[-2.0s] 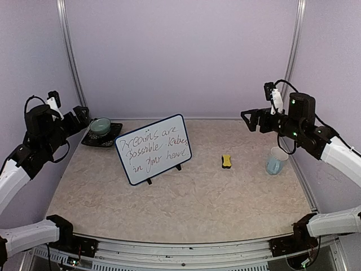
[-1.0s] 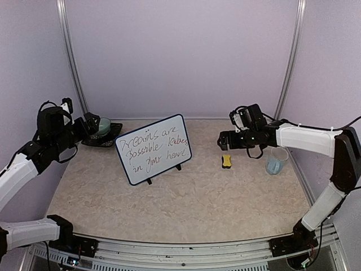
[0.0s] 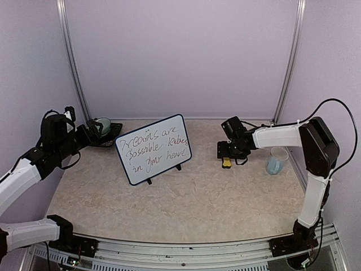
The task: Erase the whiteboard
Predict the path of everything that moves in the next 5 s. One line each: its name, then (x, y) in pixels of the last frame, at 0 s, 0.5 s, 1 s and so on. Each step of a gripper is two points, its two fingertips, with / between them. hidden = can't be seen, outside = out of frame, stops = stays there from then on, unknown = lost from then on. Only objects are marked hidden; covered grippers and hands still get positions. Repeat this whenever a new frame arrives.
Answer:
yellow and black eraser: (226, 161) (226, 161) (226, 161) (225, 160) (220, 151) (205, 142) (181, 135) (179, 144) (190, 152) (199, 158) (199, 163)
robot's left gripper: (84, 135)/(101, 125) (84, 136)/(101, 125) (84, 136)/(101, 126) (84, 137)/(101, 126) (84, 138)/(101, 127) (85, 147)/(98, 137) (95, 152)/(105, 145) (107, 150)/(113, 147) (106, 148)/(113, 145) (110, 174)/(121, 166) (118, 179)/(131, 170)
robot's right gripper: (219, 153)/(234, 154) (220, 158)/(233, 159) (221, 159)/(230, 160) (223, 160)/(228, 160) (221, 157)/(226, 157) (205, 141)/(209, 139) (174, 132)/(177, 129) (178, 144)/(181, 142) (189, 153)/(193, 150) (199, 158)/(203, 156) (207, 161)/(211, 159)

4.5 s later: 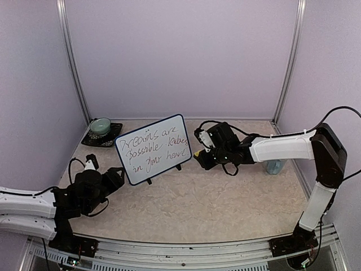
blue-framed whiteboard: (154, 149) (154, 149) (154, 149) (154, 149) (154, 149) (154, 149) (159, 147) (174, 145) (181, 144) stops
yellow and black eraser: (200, 159) (199, 163) (198, 167) (196, 169) (195, 169) (196, 169) (200, 169) (210, 171) (214, 172) stops
robot's left gripper: (112, 176)/(123, 168) (117, 179)/(131, 170) (115, 178)/(127, 168) (111, 179)/(123, 168) (109, 180)/(120, 170) (107, 181)/(117, 170) (106, 182)/(116, 170) (106, 182)/(116, 171) (107, 183)/(118, 172) (108, 178)/(121, 168) (107, 170)/(120, 159)
robot's right gripper: (199, 158)/(203, 156) (207, 162)/(211, 160) (198, 169)/(204, 167) (186, 168)/(197, 162) (174, 167)/(182, 163) (177, 167)/(179, 166) (180, 165)/(181, 164) (198, 163)/(200, 162) (203, 163)/(210, 161) (207, 161)/(220, 156) (208, 169)/(219, 164)

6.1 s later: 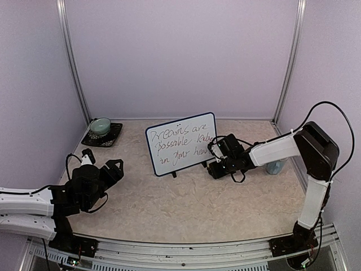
yellow and black eraser: (214, 172) (211, 167) (199, 144) (188, 139) (187, 138) (187, 138) (187, 138) (187, 136) (181, 139) (184, 140) (187, 138)
robot's left gripper: (108, 171)/(121, 160) (108, 169)/(121, 159) (116, 136)/(127, 127) (142, 123)/(146, 121) (147, 123)/(150, 124) (150, 127)/(151, 127) (154, 130)/(155, 130) (157, 135)/(159, 135) (141, 127)/(148, 124) (126, 107)/(138, 94) (122, 95)/(135, 77)
robot's right gripper: (210, 171)/(217, 169) (210, 169)/(215, 167) (198, 146)/(203, 145) (185, 140)/(189, 138) (184, 139)/(189, 137) (184, 139)/(189, 137) (184, 139)/(188, 137) (185, 137)/(189, 134) (179, 141)/(183, 138) (182, 142)/(186, 139) (186, 139)/(190, 137)

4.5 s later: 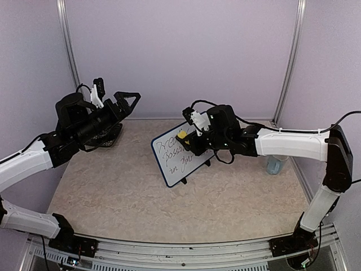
yellow and black eraser: (183, 140) (187, 138) (187, 137) (186, 137) (183, 138) (179, 139) (172, 144) (167, 146) stops
robot's left gripper: (126, 107)/(139, 95) (122, 95)/(135, 77) (119, 91)/(131, 72) (115, 89)/(127, 71) (106, 108)/(120, 94) (116, 109)/(131, 101) (135, 128)/(146, 126) (147, 140)/(155, 139) (151, 139)/(153, 139) stops
robot's right gripper: (182, 141)/(186, 139) (185, 140)/(190, 137) (186, 137)/(190, 135) (186, 137)/(191, 135) (184, 138)/(189, 135) (175, 143)/(179, 140) (166, 149)/(171, 146) (165, 148)/(170, 145) (163, 146)/(168, 143) (161, 147)/(166, 144) (164, 153)/(168, 150)

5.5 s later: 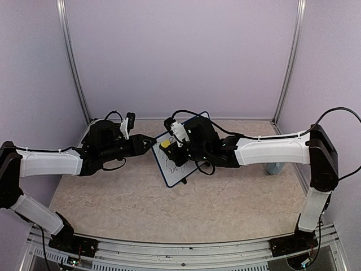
yellow and black eraser: (167, 149) (166, 148) (166, 147) (166, 147) (166, 147) (164, 146) (162, 149) (162, 152) (166, 161) (162, 153) (163, 151)
robot's left gripper: (150, 142)/(155, 140) (154, 134)/(159, 132) (158, 133)/(163, 132) (159, 136)/(164, 135) (160, 136)/(163, 135) stops
robot's right gripper: (165, 150)/(170, 148) (165, 150)/(170, 147) (164, 148)/(169, 145) (165, 148)/(169, 145) (165, 148)/(169, 145) (163, 148)/(168, 145) (157, 151)/(162, 148) (159, 151)/(163, 148) (164, 162)/(168, 160) (161, 153)/(165, 150) (161, 150)/(166, 148)

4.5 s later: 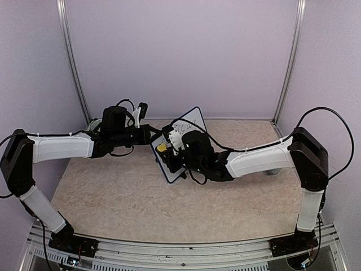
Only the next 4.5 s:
yellow and black eraser: (162, 153) (162, 151) (166, 156) (170, 161) (166, 146) (171, 151) (168, 143) (170, 148) stops
robot's right gripper: (161, 154)/(166, 151) (161, 151)/(166, 148) (162, 150)/(167, 147) (172, 166)/(176, 163) (164, 144)/(168, 142) (170, 153)/(174, 150) (166, 142)/(171, 139) (170, 150)/(174, 147) (167, 142)/(171, 139) (169, 148)/(173, 145)

